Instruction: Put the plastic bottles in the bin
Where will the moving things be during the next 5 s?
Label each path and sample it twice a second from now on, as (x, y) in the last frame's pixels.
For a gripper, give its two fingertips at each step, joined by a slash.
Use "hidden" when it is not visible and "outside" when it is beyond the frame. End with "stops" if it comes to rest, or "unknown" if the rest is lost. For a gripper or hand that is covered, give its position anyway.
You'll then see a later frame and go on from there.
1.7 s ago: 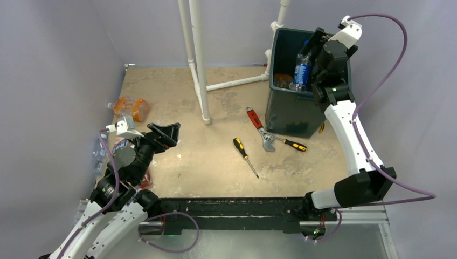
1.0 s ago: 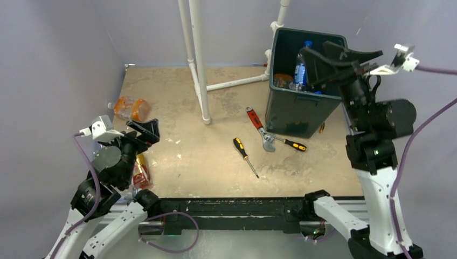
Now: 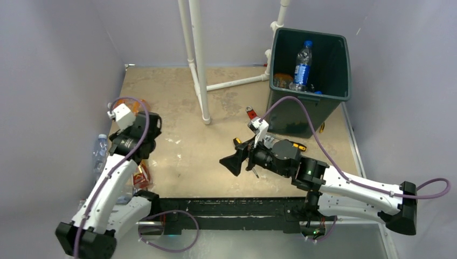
amber bottle with red and gold label: (140, 169) (140, 169) (141, 168) (147, 160) (156, 150) (174, 140) (189, 140) (196, 140) (195, 131) (194, 122) (189, 123)
robot's left gripper: (128, 146)/(148, 131) (129, 160)/(146, 145) (129, 169)/(142, 152) (143, 171)/(154, 156) (153, 159)/(161, 149) (171, 135)/(180, 132) (192, 134)/(198, 140) (199, 133)/(203, 145) (198, 131)/(202, 144) (197, 114)/(200, 126) (195, 115)/(194, 128)
robot's right gripper: (220, 160)/(234, 147) (217, 168)/(231, 155) (213, 167)/(226, 154) (211, 165)/(225, 153) (213, 163)/(227, 151) (223, 172)/(233, 159) (222, 165)/(232, 150) (214, 135)/(228, 118) (190, 129)/(204, 114) (211, 149)/(220, 127) (195, 149)/(204, 128)

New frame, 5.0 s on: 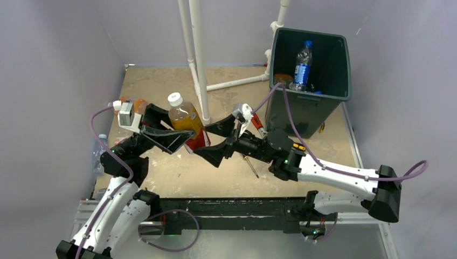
amber bottle with red and gold label: (189, 124) (189, 124) (203, 113) (206, 110) (201, 117) (200, 124) (200, 129) (198, 131) (198, 131) (204, 128) (224, 119)
robot's left gripper: (195, 116)/(194, 129) (195, 118)/(195, 131) (188, 103)/(194, 121) (199, 96)/(207, 106) (209, 109)/(212, 119) (208, 112)/(213, 122) (207, 119)/(213, 132) (206, 119)/(212, 133) (206, 119)/(212, 133) (205, 121)/(212, 134) (192, 114)/(207, 127)
robot's right gripper: (194, 149)/(203, 128) (187, 155)/(191, 133) (197, 140)/(204, 125) (200, 133)/(213, 122) (195, 143)/(206, 127) (222, 114)/(237, 91) (183, 113)/(198, 100) (191, 106)/(203, 97) (189, 109)/(197, 103) (191, 111)/(197, 106) (214, 108)/(220, 103)

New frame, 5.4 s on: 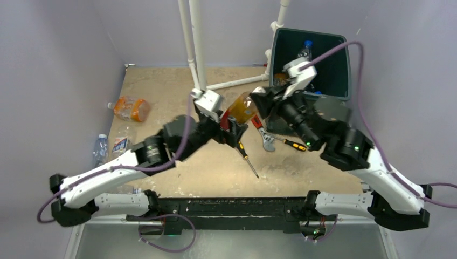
amber bottle with red and gold label: (241, 110) (289, 58) (296, 44) (300, 62) (294, 82) (293, 87) stops
clear bottle with blue and orange label: (122, 145) (122, 145) (122, 145) (122, 145) (122, 145) (122, 145) hidden hidden (122, 145) (127, 144) (133, 145)
robot's left gripper: (224, 111)/(247, 125) (195, 116)/(221, 123) (172, 131)/(197, 131) (143, 132)/(166, 124) (150, 130)/(177, 123) (162, 129)/(189, 125) (144, 137)/(166, 127) (122, 149)/(139, 132) (109, 153)/(124, 135) (113, 150)/(125, 132) (122, 150)/(134, 133)
robot's right gripper: (252, 91)/(261, 87) (324, 39)/(336, 40) (310, 30)/(320, 33) (319, 49)/(328, 53) (295, 65)/(318, 72) (302, 51)/(328, 52) (215, 129)/(226, 112) (219, 154)/(227, 137) (228, 164)/(234, 146) stops

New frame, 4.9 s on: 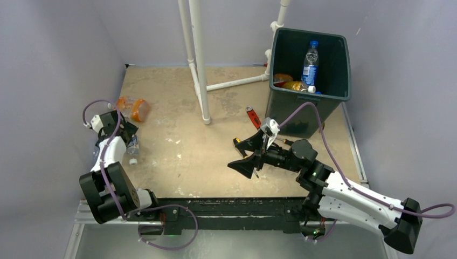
clear bottle with blue and orange label: (131, 144) (136, 147) (138, 147) (144, 143) (156, 138) (169, 134) (174, 123) (171, 107) (163, 105) (163, 106) (178, 110)
robot's left gripper: (120, 149)/(132, 132) (127, 152)/(139, 136) (131, 153)/(144, 137) (141, 144)/(148, 135) (167, 133)/(174, 125) (174, 133)/(181, 125) (169, 120)/(177, 113) (171, 105)/(179, 101) (168, 102)/(174, 101) (169, 104)/(173, 104) (171, 105)/(176, 105)
robot's right gripper: (228, 164)/(235, 146) (226, 163)/(233, 146) (225, 162)/(233, 145) (225, 161)/(233, 145) (207, 173)/(216, 154) (197, 162)/(210, 146) (198, 156)/(213, 141) (199, 156)/(212, 139) (174, 151)/(188, 135) (171, 140)/(180, 131) (177, 138)/(181, 133)

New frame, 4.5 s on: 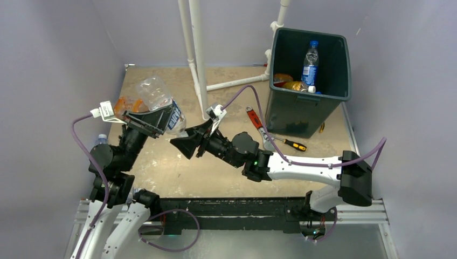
clear bottle with blue and orange label: (163, 107) (179, 110) (199, 114) (209, 121) (210, 130) (208, 130) (202, 127) (197, 127) (193, 127) (190, 126) (190, 123)
robot's left gripper: (169, 104)/(173, 104) (170, 105)/(176, 105) (141, 92)/(164, 99) (158, 102)/(181, 113) (168, 117)/(188, 136) (179, 111)/(192, 135) (183, 108)/(193, 133) (187, 109)/(194, 133) (186, 107)/(195, 131) (193, 116)/(197, 125) (193, 116)/(200, 126)
robot's right gripper: (171, 140)/(180, 131) (179, 138)/(183, 133) (214, 134)/(219, 129) (231, 141)/(237, 136) (228, 151)/(234, 146) (229, 147)/(235, 141) (218, 143)/(223, 137) (203, 141)/(207, 134) (204, 139)/(208, 132) (206, 133)/(211, 126) (211, 136)/(227, 114)

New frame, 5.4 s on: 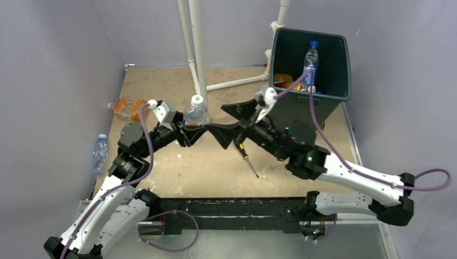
clear bottle with blue and orange label: (194, 119) (189, 122) (189, 124) (193, 126) (246, 91) (303, 49) (326, 45) (329, 61) (316, 77) stops
Pepsi bottle with blue cap: (310, 69) (310, 69) (310, 69) (310, 69) (310, 69) (310, 69) (310, 69) (304, 70) (296, 73) (301, 75) (301, 75)
robot's left gripper: (202, 117)/(208, 126) (200, 119)/(206, 127) (199, 121)/(205, 129) (198, 124)/(205, 133) (175, 117)/(192, 130) (163, 114)/(182, 118) (167, 120)/(183, 116) (143, 125)/(158, 115) (143, 127)/(158, 116) (133, 131)/(150, 117) (140, 130)/(160, 116)
robot's right gripper: (206, 123)/(221, 106) (188, 110)/(204, 95) (176, 107)/(190, 95) (180, 105)/(186, 100) (219, 83)/(227, 78) outside/(360, 2) (348, 17)/(357, 21) (334, 39)/(342, 42) (317, 47)/(338, 55) (336, 14)/(359, 30) (272, 80)/(290, 76)

